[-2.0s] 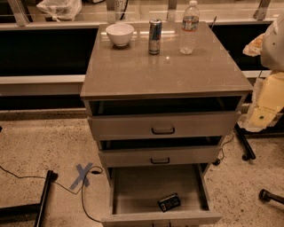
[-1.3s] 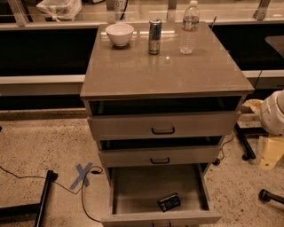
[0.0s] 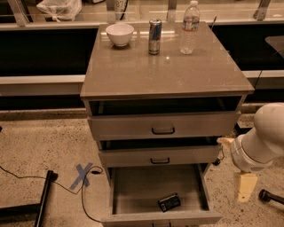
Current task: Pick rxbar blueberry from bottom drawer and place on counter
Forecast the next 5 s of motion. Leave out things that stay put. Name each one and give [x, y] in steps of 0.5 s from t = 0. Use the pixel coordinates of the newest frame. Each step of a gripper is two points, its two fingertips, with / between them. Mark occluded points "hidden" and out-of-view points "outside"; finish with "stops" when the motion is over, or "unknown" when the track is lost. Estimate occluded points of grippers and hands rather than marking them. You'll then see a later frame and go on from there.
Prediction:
robot gripper: [218, 140]/[242, 200] [209, 141]/[229, 196] [201, 145]/[217, 196] [198, 148]/[214, 197] [188, 159]/[200, 196] [182, 177]/[187, 195] [177, 184]/[179, 196] [171, 183]/[174, 198] [170, 181]/[173, 199] [170, 180]/[172, 199] [167, 180]/[169, 199]

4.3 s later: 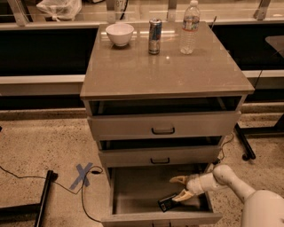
robot gripper: [170, 180]/[173, 200] [168, 180]/[170, 199] [166, 183]/[169, 201] [166, 187]/[169, 205] [165, 190]/[169, 208] [163, 190]/[167, 208] [163, 190]/[168, 207] [165, 190]/[171, 208] [167, 192]/[173, 209] [168, 194]/[174, 209] [169, 195]/[174, 207]

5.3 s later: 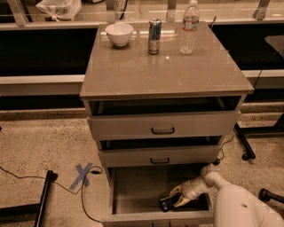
dark blue snack bar: [171, 202] [178, 195] [184, 188] [192, 181] [204, 175] [215, 157] [224, 141] [220, 135] [216, 121] [208, 102] [196, 84]
robot gripper: [170, 195]/[174, 206] [177, 188]/[181, 200] [185, 181]/[187, 194] [193, 175]/[195, 188] [205, 168]/[207, 183] [216, 148]/[220, 164] [225, 131]/[229, 148] [221, 125]/[225, 142] [217, 111]/[220, 128] [210, 91]/[212, 109] [198, 74]/[199, 90]

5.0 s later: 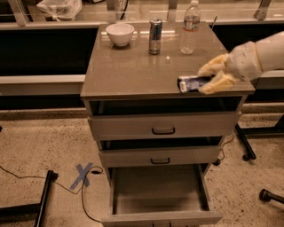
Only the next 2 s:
dark blue snack bar: [196, 84] [189, 78] [188, 75] [186, 77] [185, 80]
robot gripper: [198, 74]/[199, 90] [192, 69]/[191, 82] [192, 66]/[188, 78] [190, 66]/[186, 81] [189, 62]/[186, 85]

